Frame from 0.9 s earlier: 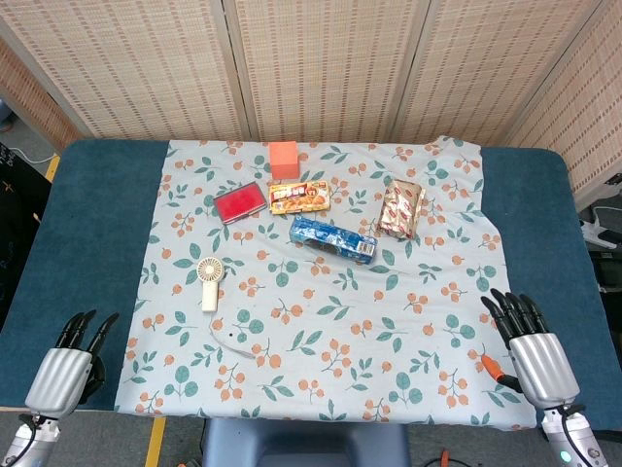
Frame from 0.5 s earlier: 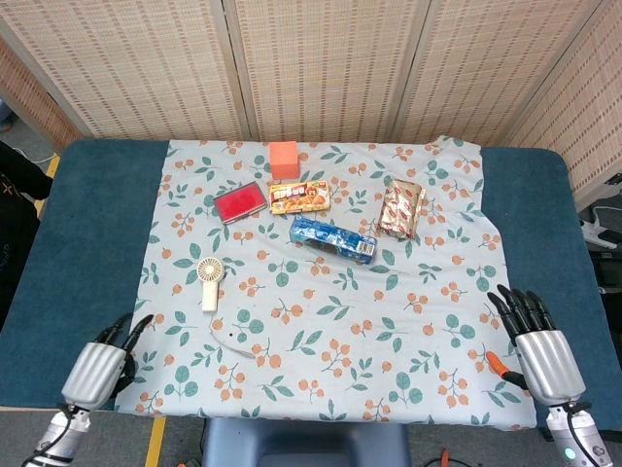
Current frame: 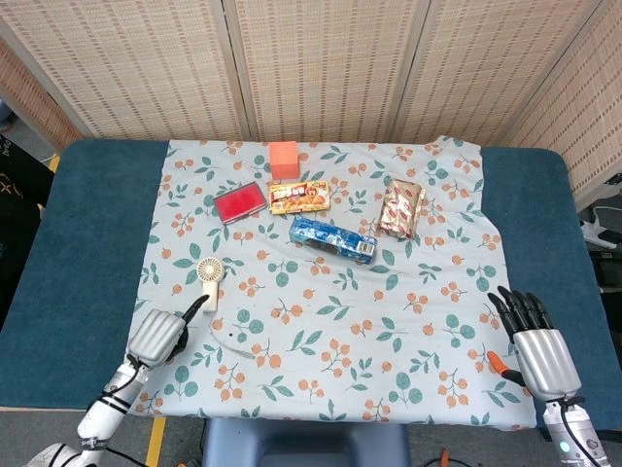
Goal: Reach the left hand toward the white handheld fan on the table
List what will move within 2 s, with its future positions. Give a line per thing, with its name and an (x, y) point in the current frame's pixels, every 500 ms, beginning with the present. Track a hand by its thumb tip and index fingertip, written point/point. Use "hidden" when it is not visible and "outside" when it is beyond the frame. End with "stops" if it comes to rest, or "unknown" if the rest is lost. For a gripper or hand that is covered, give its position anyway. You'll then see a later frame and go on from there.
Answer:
left robot hand: (185, 329)/(208, 296) (188, 315)/(209, 283) stops

